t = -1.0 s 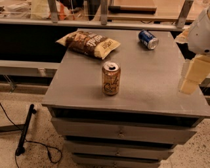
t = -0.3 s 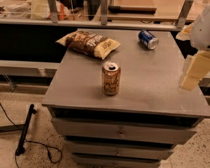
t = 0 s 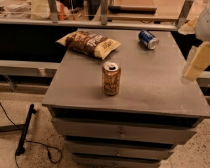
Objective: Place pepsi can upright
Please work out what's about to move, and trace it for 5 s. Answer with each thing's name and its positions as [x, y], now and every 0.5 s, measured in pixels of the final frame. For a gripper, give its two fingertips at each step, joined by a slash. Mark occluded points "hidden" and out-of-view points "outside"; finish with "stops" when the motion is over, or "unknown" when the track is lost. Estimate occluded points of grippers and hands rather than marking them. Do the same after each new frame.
robot gripper with yellow fingers: [185, 82]/[184, 74] [183, 63]/[183, 54] [185, 48]/[185, 42] [189, 36]/[189, 32] [190, 31]/[190, 27] [188, 28]/[189, 25] [186, 26]/[188, 23] [180, 20]/[183, 19] [175, 23]/[178, 25] [176, 23]/[180, 25] [175, 19]/[178, 20]

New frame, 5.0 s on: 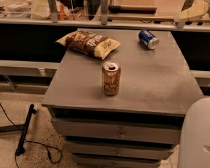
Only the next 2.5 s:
robot gripper with yellow fingers: [175, 19]/[178, 20] [163, 22]/[168, 22] [157, 22]/[162, 22] [154, 25]/[158, 24] [150, 33]/[154, 32] [146, 42]/[150, 39]

